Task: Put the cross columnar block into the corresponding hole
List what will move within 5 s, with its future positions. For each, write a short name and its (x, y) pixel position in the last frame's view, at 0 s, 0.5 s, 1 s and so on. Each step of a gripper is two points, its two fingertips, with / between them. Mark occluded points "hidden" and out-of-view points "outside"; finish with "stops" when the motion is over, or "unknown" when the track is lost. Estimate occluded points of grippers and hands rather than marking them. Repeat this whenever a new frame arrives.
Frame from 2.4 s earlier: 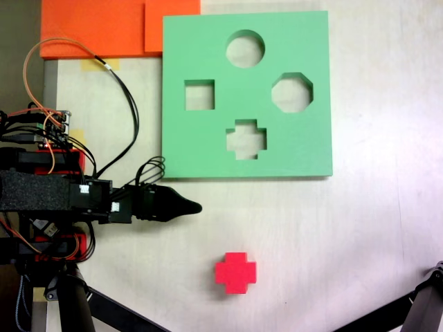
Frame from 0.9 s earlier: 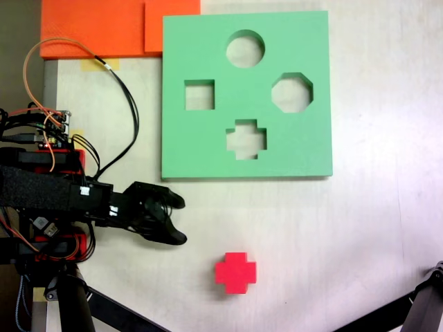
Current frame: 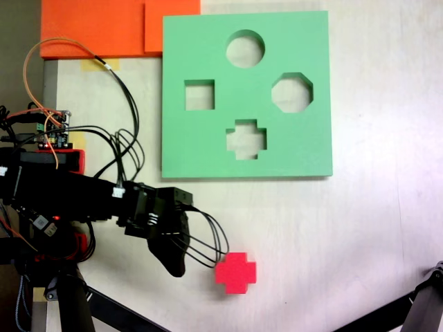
red cross-shaped block: (236, 273) (236, 273) (236, 273) (236, 273) (236, 273) (235, 270) (234, 268) (233, 265) (230, 189) (227, 153) (234, 142)
black robot gripper: (179, 275)/(184, 227) (217, 290)/(224, 244) (229, 309)/(235, 258) (226, 314)/(234, 261) (228, 310)/(235, 261) (228, 301)/(233, 257) (227, 293)/(232, 253) (226, 284)/(230, 249) (219, 210)/(224, 171) (217, 172)/(217, 134) (226, 162)/(226, 124)

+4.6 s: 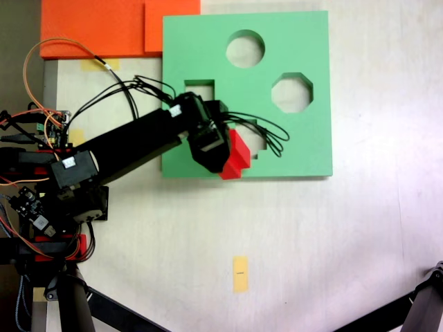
red cross-shaped block: (226, 151) (236, 140) (237, 134) (241, 131) (244, 130) (242, 131) (242, 133) (243, 134) (244, 136) stops
black robot gripper: (217, 169)/(216, 131) (228, 160)/(229, 122) (230, 153)/(230, 116) (235, 150)/(234, 113) (238, 149)/(239, 112) (234, 150)/(235, 112) (235, 151)/(236, 114) (237, 152)/(238, 115) (239, 153)/(239, 116) (218, 169)/(214, 131) (198, 185)/(189, 145)

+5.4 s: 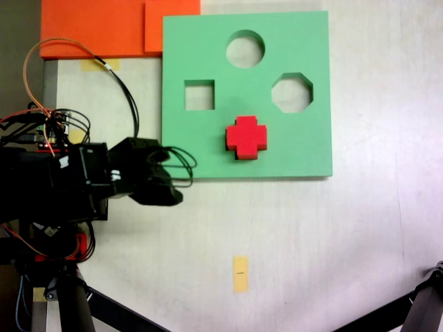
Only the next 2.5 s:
black robot gripper: (181, 198)/(169, 156) (198, 199)/(191, 176) (215, 201)/(213, 197) (209, 197)/(208, 197) (202, 198)/(200, 198) (202, 198)/(201, 198)

